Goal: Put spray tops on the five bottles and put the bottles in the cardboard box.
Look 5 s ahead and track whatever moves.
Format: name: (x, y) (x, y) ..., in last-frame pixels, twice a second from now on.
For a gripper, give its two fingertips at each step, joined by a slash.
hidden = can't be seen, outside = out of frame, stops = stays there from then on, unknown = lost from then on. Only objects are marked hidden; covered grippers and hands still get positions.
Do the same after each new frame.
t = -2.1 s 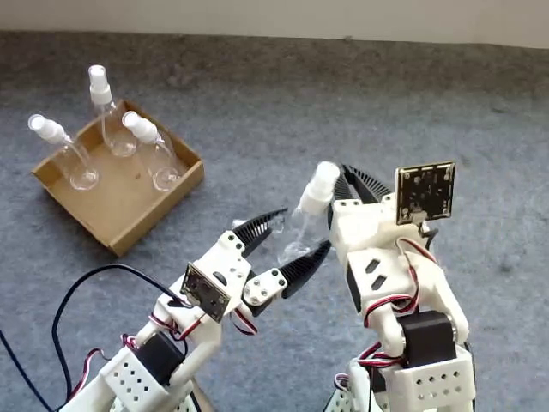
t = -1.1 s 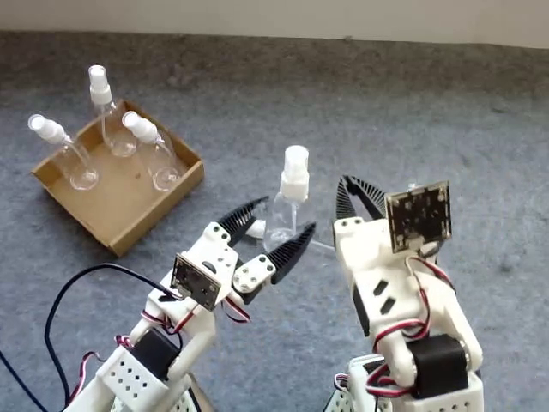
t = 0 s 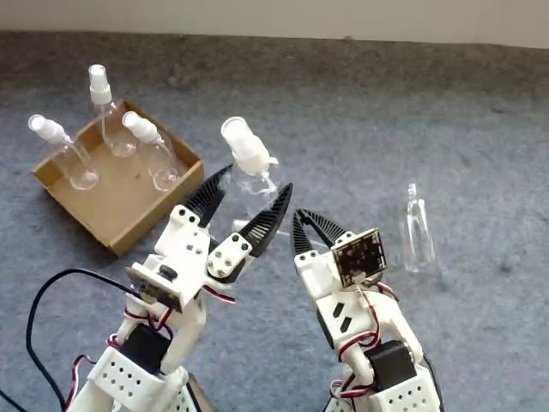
clear plastic bottle: (259, 189) (278, 175) (294, 164) (302, 170) (315, 175) (350, 176) (269, 294) (236, 390) (228, 393) stops
white spray top with tube: (252, 157) (277, 138) (298, 125) (298, 141) (293, 158) (267, 177) (186, 223) hidden (216, 267) stops
left gripper: (234, 164)/(292, 183) (256, 150)/(310, 170) (274, 141)/(325, 161) (277, 149)/(330, 169) (283, 157)/(333, 177) (293, 165)/(331, 181) (274, 177)/(307, 191) (256, 187)/(288, 200) (237, 183)/(269, 193) (228, 191)/(261, 200) (200, 210)/(238, 217)
right gripper: (295, 211)/(299, 209) (290, 218)/(294, 215) (287, 221)/(291, 217) (293, 208)/(298, 204) (301, 196)/(305, 193) (312, 191)/(316, 188) (331, 193)/(335, 191) (357, 192)/(361, 191) (352, 200)/(356, 199) (341, 220)/(345, 218) (339, 225)/(343, 224)

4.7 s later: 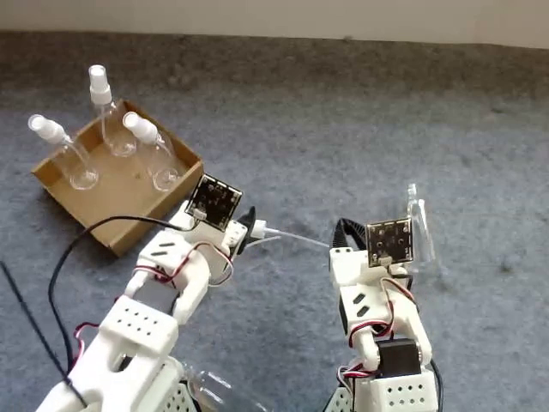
left gripper: (218, 197)/(254, 206) (189, 218)/(227, 225) (149, 236)/(186, 238) (119, 257)/(155, 256) (95, 280)/(130, 274) (76, 306)/(108, 293) (70, 317)/(100, 300) (70, 317)/(100, 300) (72, 317)/(102, 301) (84, 306)/(116, 295) (103, 288)/(137, 284)
right gripper: (340, 220)/(344, 218) (339, 229)/(343, 227) (330, 246)/(335, 244) (303, 273)/(307, 270) (262, 325)/(265, 319) (240, 367)/(243, 356) (240, 383)/(243, 363) (244, 379)/(248, 360) (269, 327)/(274, 318) (308, 289)/(312, 284) (345, 277)/(350, 273)

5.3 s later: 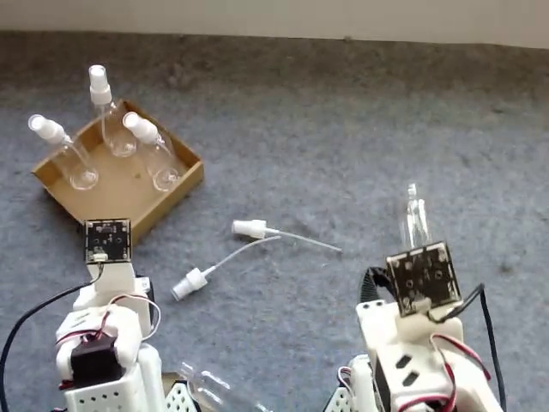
clear plastic bottle: (226, 392) (226, 392) (226, 392) (226, 392) (226, 392) (244, 360) (272, 277) (262, 322) (265, 303) stops
left gripper: (114, 276)/(149, 277) (127, 284)/(162, 288) (141, 292)/(175, 298) (150, 296)/(185, 304) (150, 296)/(185, 304) (150, 296)/(185, 304) (150, 296)/(185, 304) (150, 296)/(186, 304) (152, 297)/(187, 305) (153, 297)/(188, 306) (145, 284)/(181, 292)
right gripper: (368, 270)/(372, 267) (368, 273)/(372, 271) (367, 277)/(371, 276) (367, 277)/(371, 276) (367, 277)/(371, 276) (367, 277)/(371, 276) (367, 277)/(371, 276) (367, 277)/(371, 276) (367, 277)/(371, 276) (360, 283)/(365, 281) (360, 283)/(365, 281)

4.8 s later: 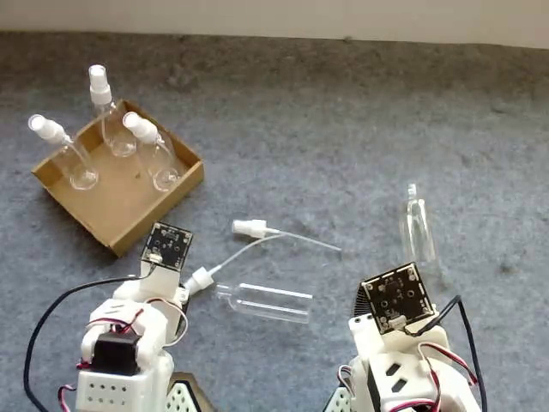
clear plastic bottle: (266, 302) (266, 302) (266, 302) (266, 302) (266, 302) (269, 301) (279, 296) (278, 301) (277, 306) stops
left gripper: (150, 295)/(186, 303) (137, 268)/(173, 275) (129, 271)/(165, 273) (202, 276)/(240, 279) (225, 287)/(288, 284) (235, 292)/(319, 280) (241, 297)/(321, 277) (243, 294)/(308, 286) (244, 290)/(295, 294) (238, 282)/(289, 288) (232, 274)/(282, 281)

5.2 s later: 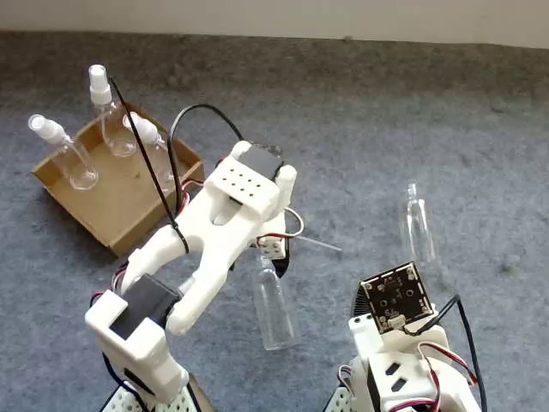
clear plastic bottle: (274, 306) (274, 306) (274, 306) (274, 306) (272, 309) (276, 311) (275, 311) (269, 299) (261, 273) (247, 252) (212, 238)
left gripper: (230, 271)/(280, 278) (234, 285)/(307, 278) (238, 300)/(335, 278) (245, 296)/(326, 271) (245, 297)/(287, 289) (250, 303)/(323, 289) (251, 303)/(298, 296) (250, 288)/(292, 291) (247, 259)/(291, 272) (232, 235)/(280, 248) (197, 214)/(247, 222)

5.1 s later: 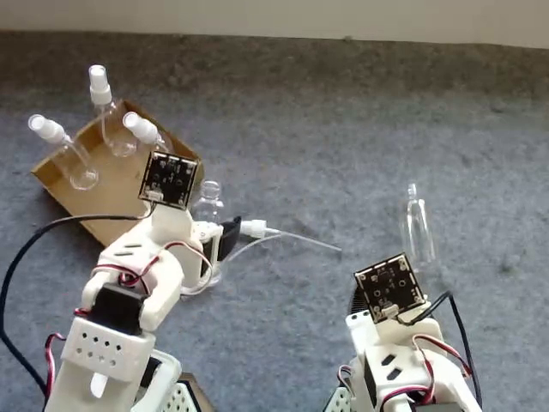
clear plastic bottle: (205, 235) (195, 229) (181, 225) (169, 225) stops
white spray top with tube: (275, 233) (275, 233) (275, 233) (275, 233) (275, 233) (275, 233) (275, 233) (275, 233) (275, 233) (275, 233) (287, 215)
left gripper: (190, 210)/(240, 216) (178, 207)/(231, 211) (161, 209)/(217, 207) (143, 210)/(197, 205) stops
right gripper: (357, 285)/(361, 282) (367, 269)/(372, 266) (377, 253)/(381, 251) (336, 228)/(341, 223) (290, 230)/(293, 216) (267, 237)/(268, 217) (261, 238)/(261, 217) (258, 237)/(259, 218) (256, 236)/(256, 220) (256, 236)/(256, 222) (269, 217)/(271, 203)

